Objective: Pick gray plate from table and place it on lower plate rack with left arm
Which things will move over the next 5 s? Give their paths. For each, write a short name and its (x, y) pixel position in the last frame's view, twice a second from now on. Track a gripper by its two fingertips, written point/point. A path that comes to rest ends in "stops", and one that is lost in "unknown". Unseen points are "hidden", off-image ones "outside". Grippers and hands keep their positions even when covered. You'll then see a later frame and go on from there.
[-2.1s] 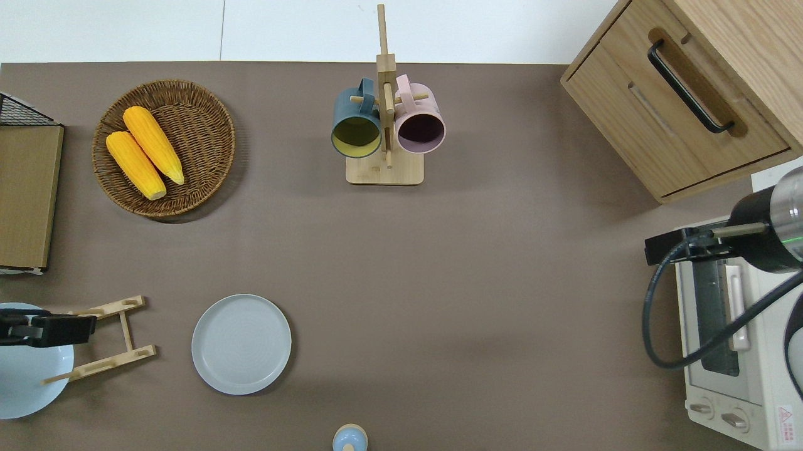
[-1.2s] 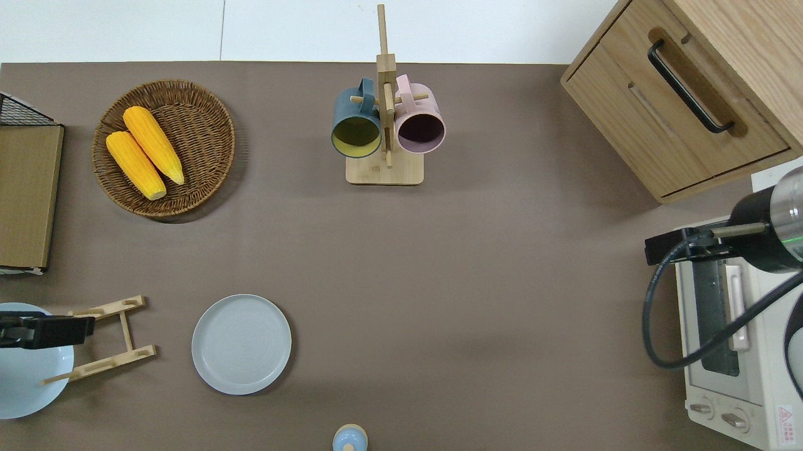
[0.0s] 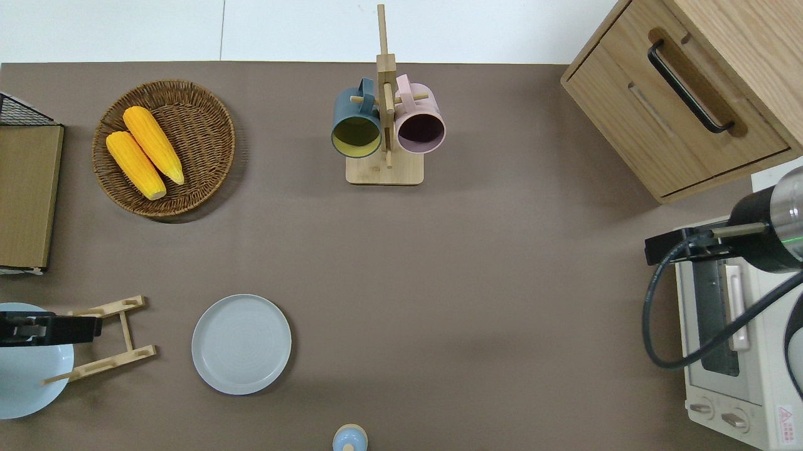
robot's left gripper: (98, 328)/(27, 327) (118, 332)/(52, 333) (143, 338)/(82, 339) (163, 344)/(107, 345) (180, 344)/(127, 346) (193, 343)/(143, 345) (209, 340)/(160, 341) (217, 336)/(170, 338) (225, 334)/(180, 335) (226, 334)/(184, 335) (222, 335)/(193, 335)

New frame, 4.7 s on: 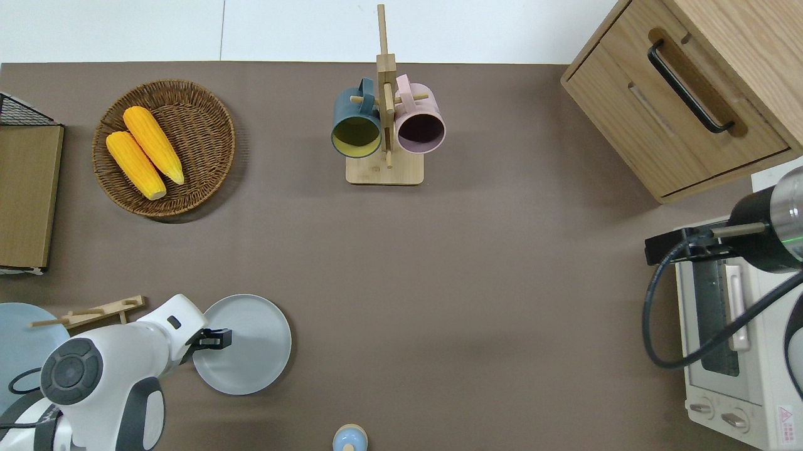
gray plate: (241, 345) (244, 343) (247, 342) (250, 341) (245, 335) (236, 331) (223, 331) (208, 333) (191, 336) (176, 334) (136, 339)
robot's left gripper: (224, 335)/(188, 335) (219, 335)/(198, 335) (210, 334)/(207, 334) (209, 335)/(207, 335) (200, 334)/(197, 334) (187, 329)/(185, 329) (172, 327)/(169, 327) (152, 329)/(150, 329) (127, 333)/(124, 333) (113, 333)/(110, 333) (73, 332)/(70, 332)

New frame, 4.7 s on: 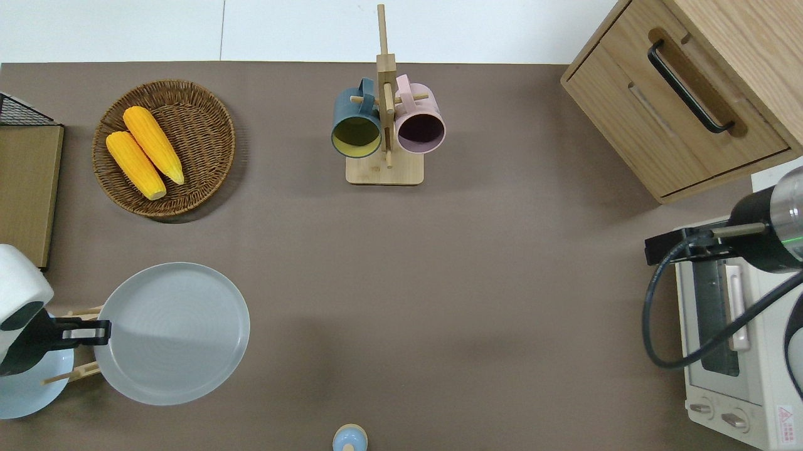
gray plate: (172, 333) (119, 342) (66, 350) (19, 358) (4, 359) (23, 357) (34, 352) (54, 344) (68, 339) (75, 337) (83, 335)
robot's left gripper: (106, 331)/(103, 331) (51, 336)/(48, 337) outside outside outside outside outside outside (1, 359)/outside (20, 357)/(17, 357) (32, 356)/(29, 357)

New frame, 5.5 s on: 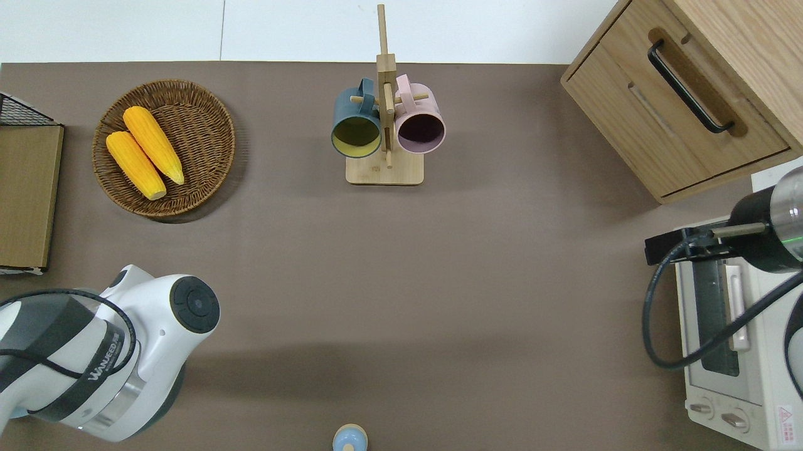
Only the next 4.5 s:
robot's left gripper: (41, 356)/(38, 357) (44, 355)/(37, 357) (70, 348)/(15, 363) (84, 332)/(13, 347) (106, 311)/(23, 326) (165, 296)/(86, 315) (186, 296)/(107, 305) (192, 300)/(115, 302) (181, 295)/(104, 295) unknown

